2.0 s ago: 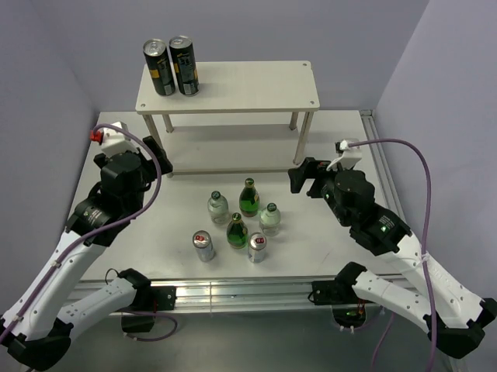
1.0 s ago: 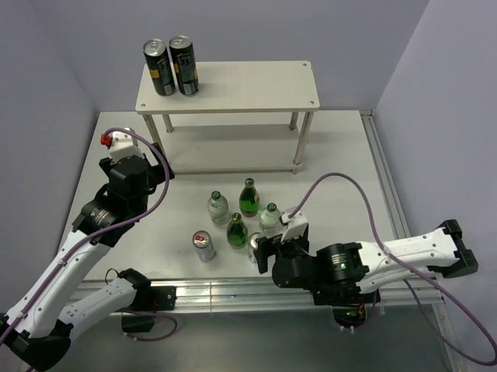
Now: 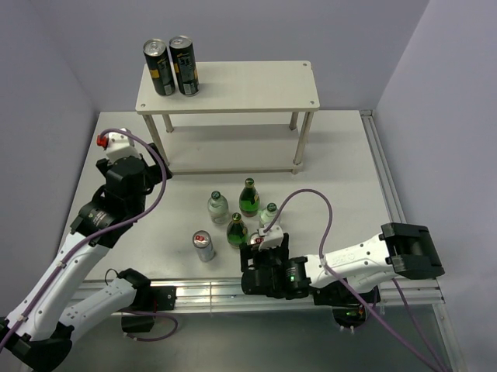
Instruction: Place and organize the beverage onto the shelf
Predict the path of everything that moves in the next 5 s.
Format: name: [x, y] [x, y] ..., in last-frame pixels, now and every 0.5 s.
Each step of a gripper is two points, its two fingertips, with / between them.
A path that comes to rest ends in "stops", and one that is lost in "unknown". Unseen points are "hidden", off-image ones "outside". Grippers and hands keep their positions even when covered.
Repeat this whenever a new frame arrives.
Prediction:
silver and blue Red Bull can: [257, 247] [259, 245] [260, 219] [284, 124] [286, 49] [293, 62] stops
robot's left gripper: [131, 169]/[161, 159] [130, 168]/[161, 158] [130, 168]/[160, 158] [128, 168]/[159, 157] [129, 168]/[159, 158] [130, 168]/[160, 158] [130, 168]/[160, 158] [135, 172]/[164, 162] [174, 201]/[202, 195] [186, 231]/[216, 226] [187, 241]/[215, 236]
robot's right gripper: [243, 249]/[269, 242] [251, 241]/[268, 238] [240, 221]/[261, 218] [275, 113]/[300, 114] [278, 44]/[301, 45] [286, 58]/[305, 59] [279, 63]/[308, 66] [284, 86]/[316, 89] [309, 131]/[340, 135] [307, 161]/[336, 163] [309, 163]/[338, 165]

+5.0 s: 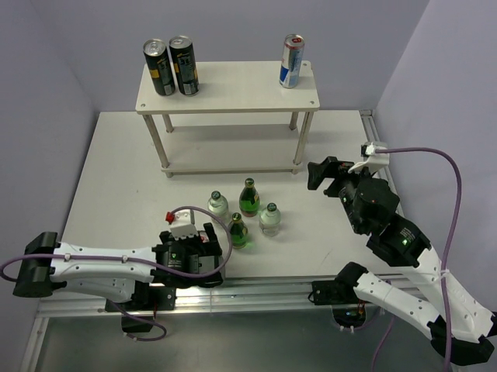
silver and blue Red Bull can: [203, 246] hidden hidden hidden [219, 50] [239, 61] [259, 66] [264, 66] [267, 66] [271, 64] [274, 63]
robot's left gripper: [186, 241]/[214, 235] [189, 244]/[214, 239] [191, 239]/[207, 235] [211, 182]/[231, 179] [196, 52]/[218, 47] [229, 63]/[247, 63] [250, 63]/[267, 65] [257, 62]/[279, 67] [258, 58]/[281, 63] [264, 57]/[287, 63] [268, 56]/[285, 60]

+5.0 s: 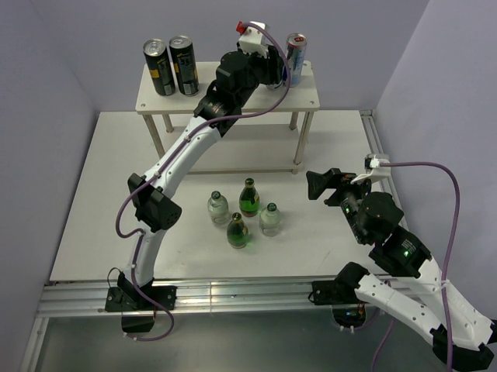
silver and blue Red Bull can: [274, 63] [266, 66] stops
robot's left gripper: [268, 56]/[285, 60] [261, 59]/[278, 63] [259, 61]/[278, 67] [257, 57]/[283, 65] [250, 94]/[280, 106] [204, 187]/[234, 194] [202, 212]/[230, 214] [202, 205]/[229, 204] [210, 205]/[229, 205] [202, 201]/[221, 200] [182, 172]/[201, 168]
robot's right gripper: [307, 171]/[335, 173] [307, 171]/[335, 173] [307, 171]/[334, 173] [306, 172]/[334, 173] [306, 172]/[333, 173] [297, 175]/[325, 176] [293, 178]/[321, 178] [291, 179]/[319, 178] [288, 182]/[316, 181] stops

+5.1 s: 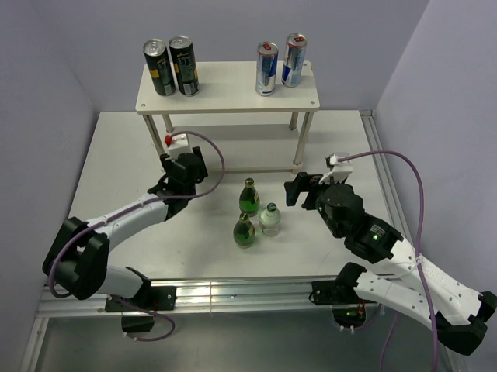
green glass bottle: [244, 231] [244, 231] [244, 231] [244, 231] [244, 231] [244, 231] hidden [244, 231] [242, 226] [240, 220] [241, 217]
robot's left gripper: [178, 165]/[198, 161] [178, 151]/[196, 146] [177, 143]/[195, 137] [173, 141]/[197, 134] [171, 148]/[196, 141] [180, 156]/[209, 151] [231, 213]/[254, 228] [253, 236]/[277, 253] [254, 231]/[280, 243] [254, 222]/[280, 230] [256, 220]/[282, 227]

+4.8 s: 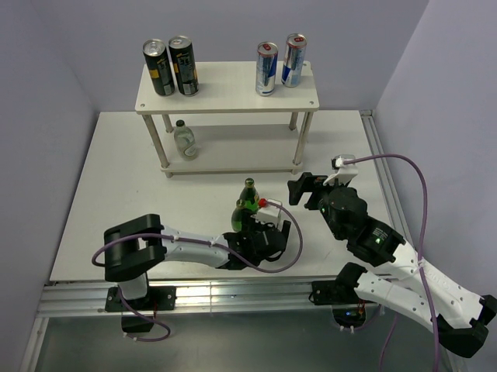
clear glass bottle: [269, 220] hidden hidden hidden hidden hidden hidden hidden hidden hidden [205, 139]
robot's left gripper: [257, 222]/[282, 230] [258, 217]/[282, 222] [259, 216]/[279, 221] [258, 237]/[277, 244] [227, 219]/[250, 225] [186, 180]/[208, 178] [188, 162]/[208, 160] [195, 149]/[213, 146] [196, 143]/[214, 141] [193, 139]/[216, 135] [193, 149]/[217, 145]

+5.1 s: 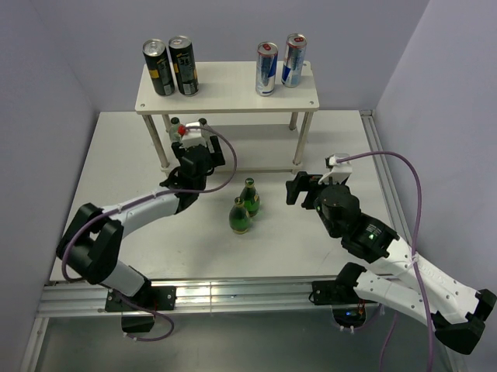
green glass bottle: [239, 215] [239, 215] [239, 215] [236, 213] [222, 205] [203, 193] [203, 188] stops
robot's left gripper: [192, 151]/[217, 147] [198, 189]/[224, 187] [210, 228]/[236, 233] [222, 227]/[248, 233] [221, 211]/[237, 212] [195, 212]/[212, 211] [193, 211]/[209, 209] [192, 207]/[211, 204] [192, 208]/[215, 204] [190, 205]/[212, 201] [189, 206]/[211, 201]
robot's right gripper: [288, 182]/[315, 182] [288, 181]/[316, 181] [289, 181]/[317, 181] [289, 181]/[317, 181] [275, 190]/[301, 189] [248, 207]/[272, 202] [239, 208]/[264, 204] [241, 199]/[265, 197] [238, 187]/[263, 186] [241, 186]/[260, 186] [248, 184]/[267, 184]

